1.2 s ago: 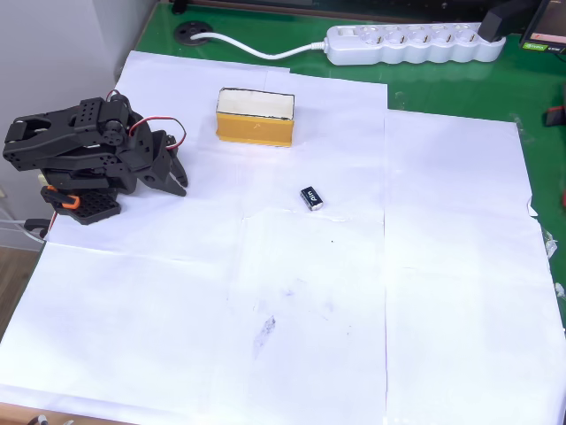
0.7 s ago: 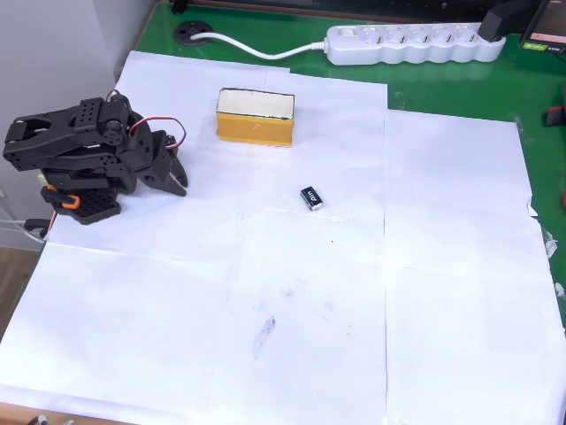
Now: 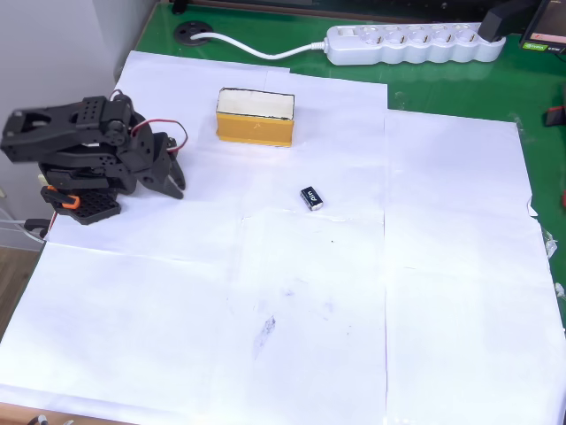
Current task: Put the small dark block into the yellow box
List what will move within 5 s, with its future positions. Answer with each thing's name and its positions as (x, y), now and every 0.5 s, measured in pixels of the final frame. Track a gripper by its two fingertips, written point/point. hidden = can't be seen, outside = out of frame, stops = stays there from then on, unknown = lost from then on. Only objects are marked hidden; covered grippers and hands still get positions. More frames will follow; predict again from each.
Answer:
small black and white block: (311, 198) (311, 198) (311, 198) (311, 198) (311, 198) (311, 198) (311, 198) (311, 198) (311, 195) (311, 172) (297, 102)
black robot gripper: (182, 197)/(184, 189) (219, 185)/(234, 171) (256, 172)/(284, 152) (282, 169)/(317, 148) (290, 182)/(324, 162) (298, 195)/(331, 177) (302, 202)/(334, 183) (302, 205)/(327, 190) (304, 202)/(319, 193) (305, 180)/(319, 170) (291, 110)/(303, 97)

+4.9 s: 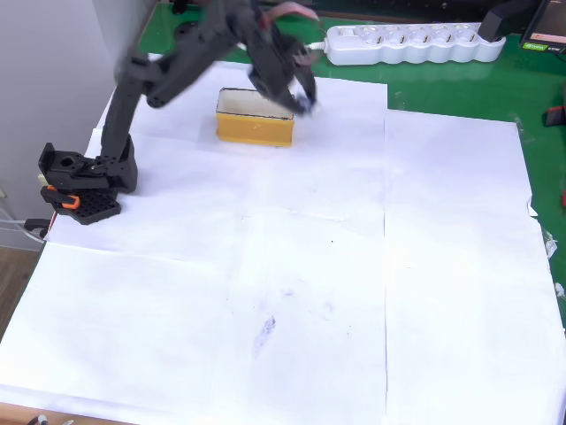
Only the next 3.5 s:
small black and white block: (305, 105) (263, 88) (256, 88) hidden hidden hidden hidden hidden
black robot gripper: (300, 113)/(313, 101) (257, 96)/(265, 83) (251, 97)/(256, 83) (254, 102)/(258, 81) (257, 106)/(260, 79) (249, 89)/(232, 65) (201, 175)/(203, 162) (190, 190)/(191, 179)

